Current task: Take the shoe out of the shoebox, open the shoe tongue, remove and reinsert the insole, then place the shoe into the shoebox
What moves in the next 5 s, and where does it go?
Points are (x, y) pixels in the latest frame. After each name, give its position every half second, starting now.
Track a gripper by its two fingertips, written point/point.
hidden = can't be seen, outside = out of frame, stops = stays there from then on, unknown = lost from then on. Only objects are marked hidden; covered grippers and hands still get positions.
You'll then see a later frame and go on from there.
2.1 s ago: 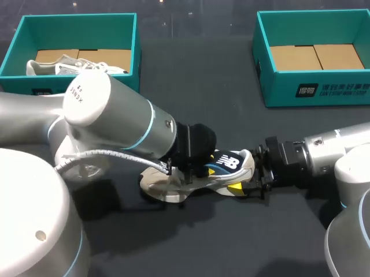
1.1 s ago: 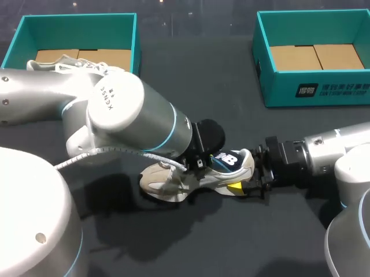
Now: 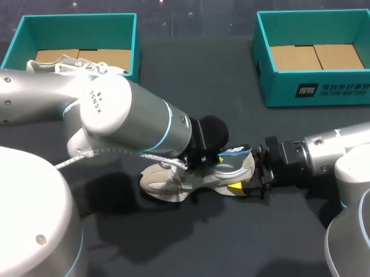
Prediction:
black and blue insole: (204, 166) (205, 166) (206, 166) (206, 166) (206, 166) (210, 161) (221, 150) (229, 143) (242, 138) (259, 134) (252, 139)
robot's left gripper: (219, 153)/(221, 160) (221, 146)/(222, 166) (228, 151)/(227, 170) (230, 154)/(229, 170) (230, 153)/(230, 162) (232, 150)/(232, 152) (247, 136)/(247, 138) (249, 132)/(249, 134) (273, 123)/(273, 125) (278, 116)/(279, 118) (273, 126)/(273, 128)

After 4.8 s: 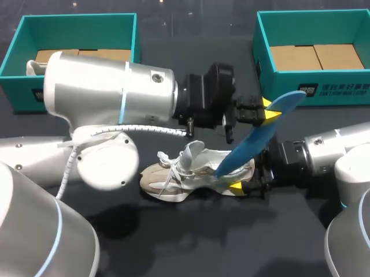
black and blue insole: (258, 135) (243, 146) (231, 152) (223, 162) (213, 167) (205, 169) (200, 170) (197, 171) (193, 172) stops
robot's left gripper: (278, 115)/(279, 117) (260, 124)/(260, 126) (243, 129)/(243, 131) (233, 138)/(233, 140) (219, 144)/(220, 145) (213, 146)/(214, 148) (201, 142)/(201, 143) (200, 140)/(200, 142) (196, 143)/(196, 144) stops
robot's right gripper: (228, 187)/(226, 165) (228, 187)/(226, 165) (228, 187)/(226, 165) (228, 187)/(226, 165) (228, 187)/(226, 165) (228, 187)/(226, 165) (228, 187)/(226, 165) (228, 187)/(226, 165) (228, 187)/(226, 165) (229, 189)/(227, 164) (236, 187)/(237, 161)

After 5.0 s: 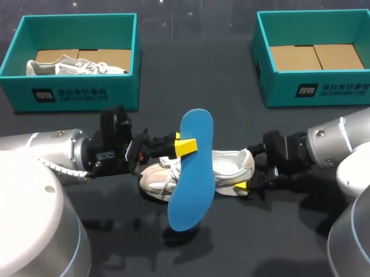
robot's right gripper: (236, 187)/(237, 161) (241, 178)/(245, 153) (239, 174)/(245, 148) (240, 174)/(242, 147) (239, 171)/(242, 144) (235, 168)/(238, 140) (228, 162)/(230, 135) (219, 162)/(220, 136) (209, 165)/(209, 140) (208, 169)/(208, 151) (208, 164)/(208, 163)

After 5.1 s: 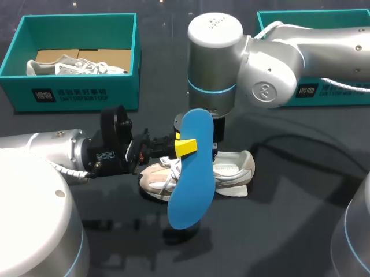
white and beige sneaker: (198, 175) (199, 168) (204, 162) (209, 156) (208, 153) (207, 155) (206, 158) (205, 160) (204, 163) stops
robot's right gripper: (208, 164)/(208, 163) (211, 158)/(211, 157) (217, 158)/(218, 157) (222, 154)/(224, 154) (219, 153)/(221, 153) (221, 160)/(223, 160) (217, 162)/(219, 162) (215, 165)/(217, 165) (215, 168)/(216, 168) (208, 167)/(222, 169) (219, 146)/(248, 156)

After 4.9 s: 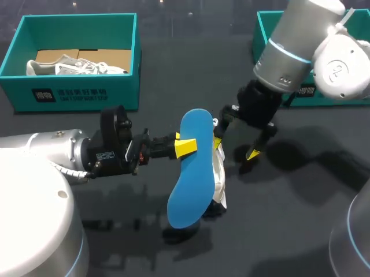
black and blue insole: (193, 170) (193, 170) (193, 170) (193, 170) (192, 161) (190, 139) (189, 117) (200, 111) (206, 108) (215, 104) (217, 105)
robot's left gripper: (196, 143)/(196, 144) (196, 143)/(196, 144) (196, 143)/(196, 144) (196, 143)/(196, 144) (197, 143)/(197, 144) (194, 116)/(194, 118) (195, 108)/(195, 110) (200, 112)/(200, 114) (209, 110)/(208, 112) (217, 118)/(217, 119) (217, 120)/(217, 121)
robot's right gripper: (215, 148)/(244, 157) (222, 133)/(249, 146) (242, 124)/(262, 139) (239, 119)/(253, 138) (242, 120)/(252, 140) (245, 106)/(250, 130) (243, 99)/(246, 124) (245, 87)/(243, 115) (242, 84)/(240, 112) (240, 79)/(235, 109) (237, 78)/(233, 109)

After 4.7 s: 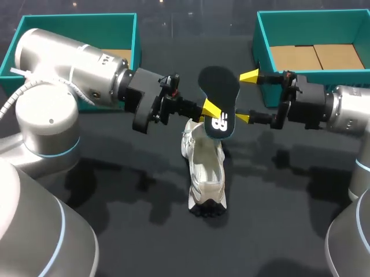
black and blue insole: (219, 101) (216, 108) (215, 112) (215, 114) (214, 110) (214, 113) (215, 117) (216, 120) (213, 127) (212, 130) (212, 130)
robot's left gripper: (219, 117)/(219, 118) (214, 126)/(213, 127) (213, 131)/(213, 132) (213, 133)/(213, 133) (212, 133)/(212, 134) (210, 127)/(207, 134) (195, 113)/(181, 134) (193, 103)/(174, 126) (187, 74)/(158, 98) (203, 60)/(169, 77) (225, 59)/(186, 70)
robot's right gripper: (239, 79)/(234, 109) (234, 78)/(230, 108) (229, 80)/(225, 107) (218, 87)/(217, 100) (215, 94)/(215, 95) (214, 94)/(214, 96) (218, 101)/(218, 103) (217, 104)/(217, 105) (212, 113)/(212, 114) stops

